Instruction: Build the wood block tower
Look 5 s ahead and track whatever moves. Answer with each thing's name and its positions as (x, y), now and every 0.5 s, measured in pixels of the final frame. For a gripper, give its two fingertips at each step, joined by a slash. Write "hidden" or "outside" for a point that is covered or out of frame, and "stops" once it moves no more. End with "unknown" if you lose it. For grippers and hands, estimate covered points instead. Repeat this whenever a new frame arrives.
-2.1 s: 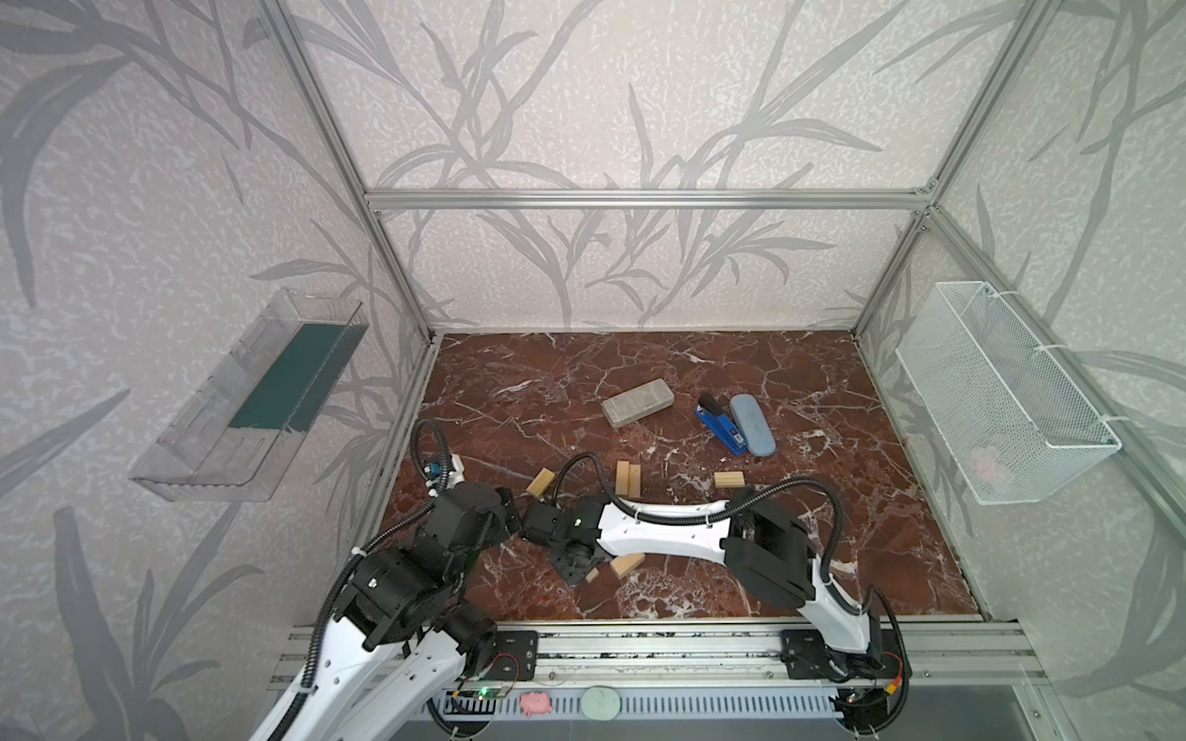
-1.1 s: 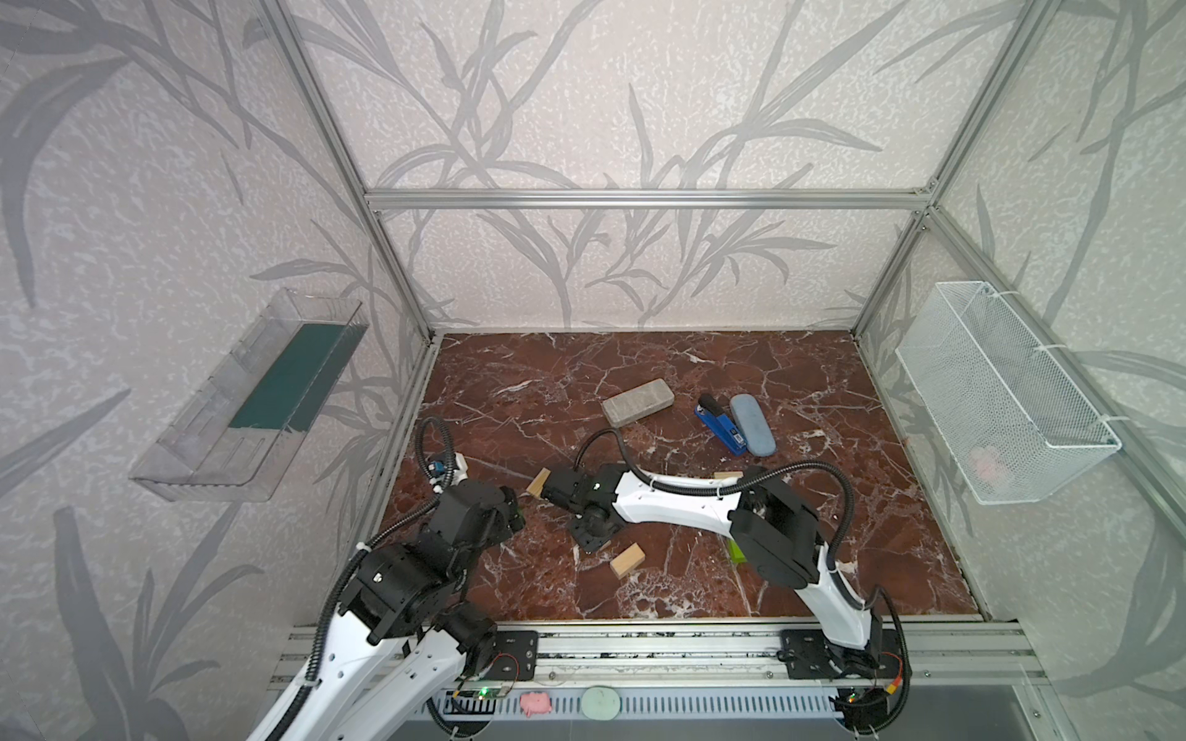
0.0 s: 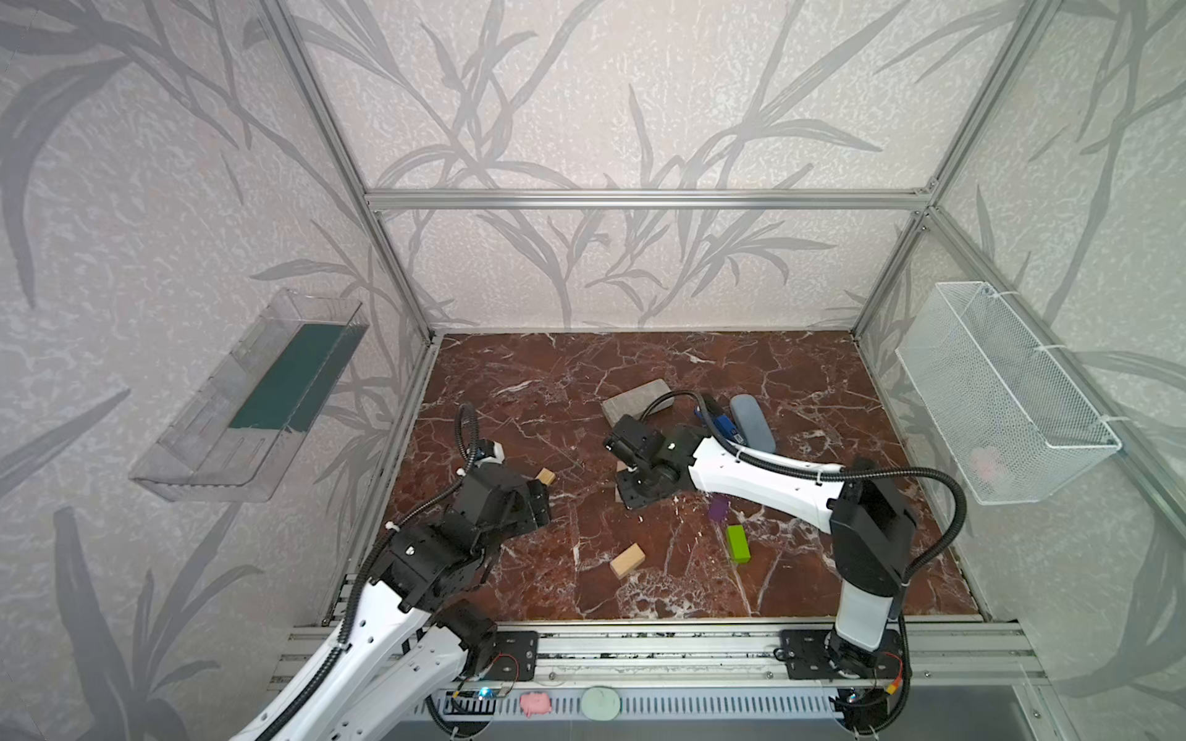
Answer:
robot's left gripper: (506, 502)/(548, 490) (535, 497)/(574, 488) (541, 496)/(580, 487) (542, 497)/(581, 489) (542, 498)/(581, 489) (542, 498)/(581, 489) (542, 498)/(581, 489) (542, 499)/(581, 490) (560, 496)/(596, 489) (571, 493)/(605, 486) (571, 493)/(605, 486)
robot's right gripper: (628, 494)/(640, 489) (633, 476)/(646, 475) (634, 476)/(646, 476) (632, 477)/(644, 477) (633, 479)/(645, 479) (630, 481)/(646, 482) (634, 482)/(650, 482) (635, 481)/(650, 482) (641, 472)/(655, 474) (634, 476)/(648, 478) (630, 478)/(644, 481)

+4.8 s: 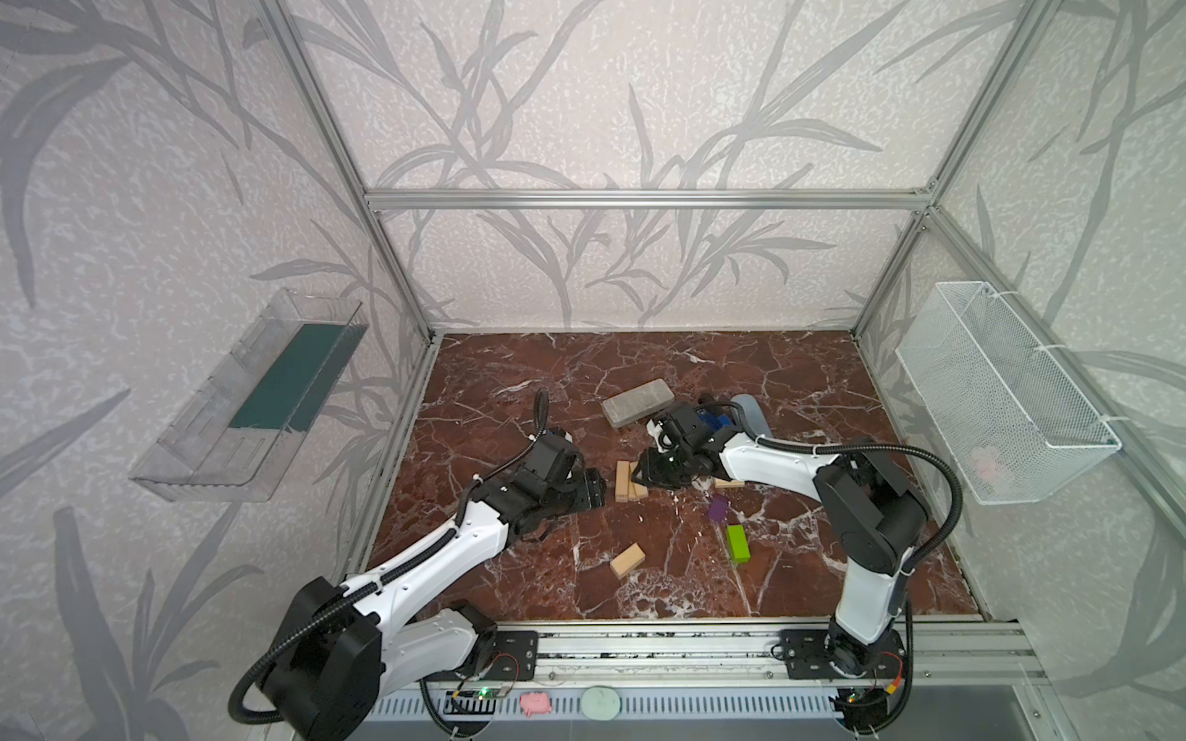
robot's left gripper: (571, 493)/(605, 486) (571, 494)/(605, 486) (571, 494)/(605, 486) (571, 494)/(605, 486) (571, 493)/(605, 486) (574, 492)/(608, 486) (591, 526)/(627, 533) (604, 544)/(641, 564) (613, 547)/(641, 564) (613, 553)/(634, 562) (616, 559)/(634, 565)
robot's right gripper: (631, 478)/(645, 480) (629, 478)/(643, 481) (629, 478)/(643, 481) (627, 478)/(640, 480) (629, 478)/(643, 480) (638, 463)/(658, 463) (667, 502)/(692, 496) (686, 532)/(715, 521) (685, 526)/(717, 514) (688, 519)/(721, 508) (689, 516)/(722, 505)

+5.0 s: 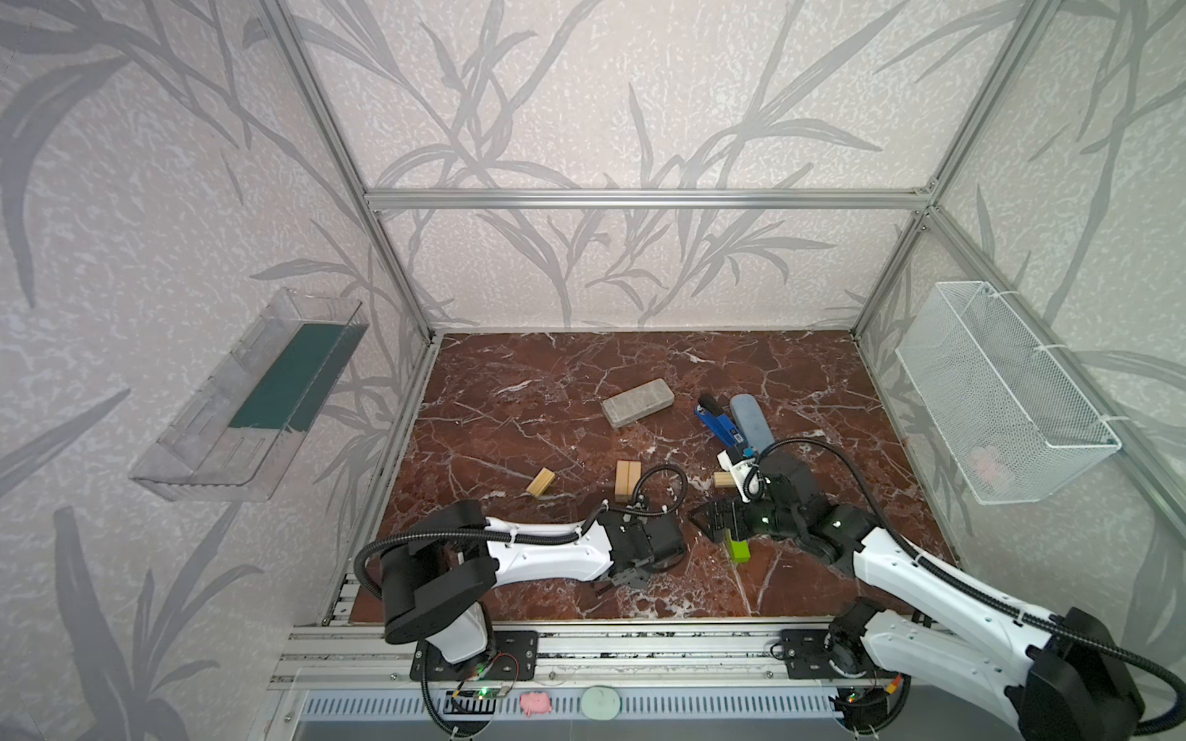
robot's left gripper: (616, 559)/(634, 566) (618, 558)/(631, 562) (608, 524)/(621, 526) (616, 473)/(630, 473) stops
robot's right gripper: (689, 516)/(723, 505) (688, 511)/(721, 499) (678, 493)/(710, 480) (674, 503)/(704, 484) (678, 493)/(709, 472) stops

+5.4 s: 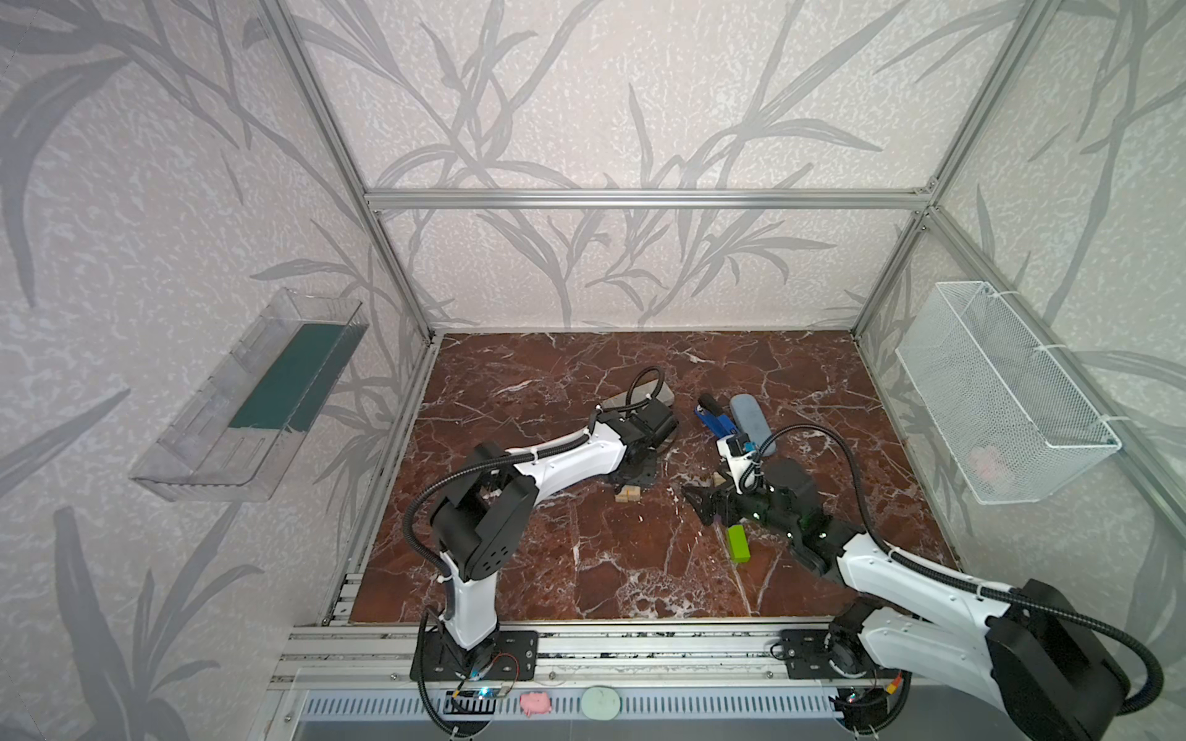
robot's left gripper: (620, 473)/(640, 474) (603, 454)/(633, 455) (537, 467)/(573, 461) (508, 475)/(545, 461) (524, 485)/(558, 472) (540, 488)/(570, 478) (541, 484)/(566, 476) (545, 485)/(563, 479) (545, 484)/(558, 480) (545, 482)/(555, 479) (577, 470)/(588, 470)
robot's right gripper: (683, 489)/(716, 469) (676, 494)/(707, 473) (656, 509)/(686, 483) (643, 524)/(671, 493) (643, 524)/(670, 492) (643, 523)/(672, 490) (643, 522)/(672, 490) (643, 522)/(672, 490) (643, 522)/(672, 489) (654, 506)/(685, 477) (671, 477)/(706, 461)

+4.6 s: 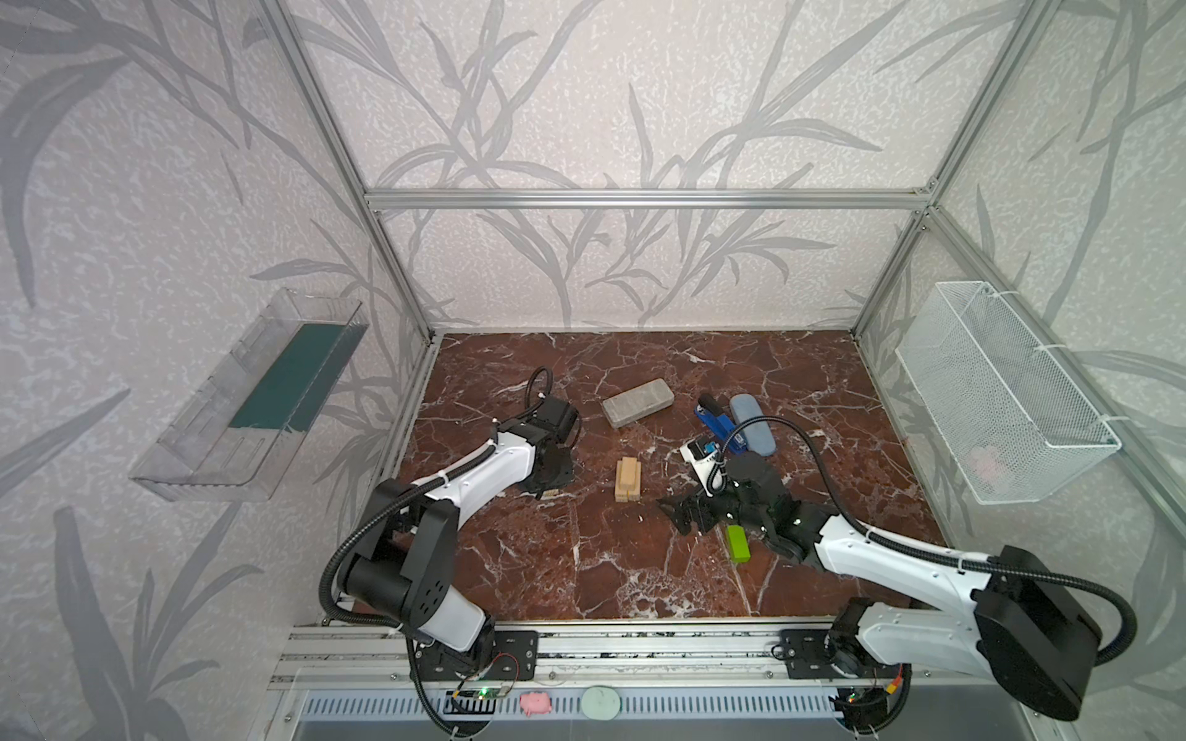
robot's left gripper: (547, 482)/(558, 480) (586, 468)/(597, 467) (618, 464)/(629, 466) (625, 464)/(635, 465) stops
robot's right gripper: (658, 502)/(690, 476) (671, 479)/(706, 463) stops

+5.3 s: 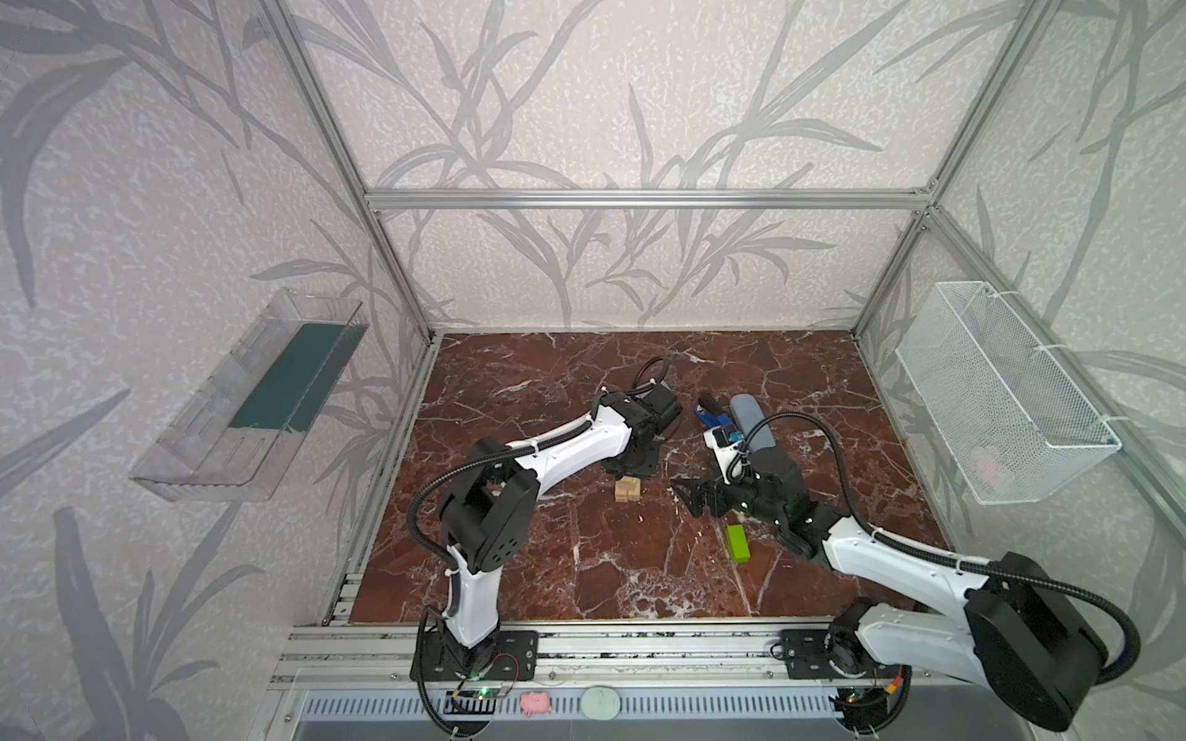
robot's left gripper: (622, 468)/(641, 471) (615, 450)/(649, 454) (587, 462)/(632, 467) (572, 466)/(621, 471) (564, 463)/(614, 466) (560, 462)/(609, 464) (559, 463)/(608, 462) (558, 464)/(607, 462) (558, 464)/(607, 462) (553, 473)/(600, 468) (544, 483)/(590, 475)
robot's right gripper: (672, 482)/(705, 462) (683, 476)/(719, 462) (698, 471)/(740, 471) (700, 490)/(743, 499) (692, 475)/(735, 483) (678, 467)/(715, 467) (689, 470)/(712, 468) (693, 471)/(712, 467) (693, 471)/(707, 468) (680, 458)/(695, 456) (643, 455)/(659, 453)

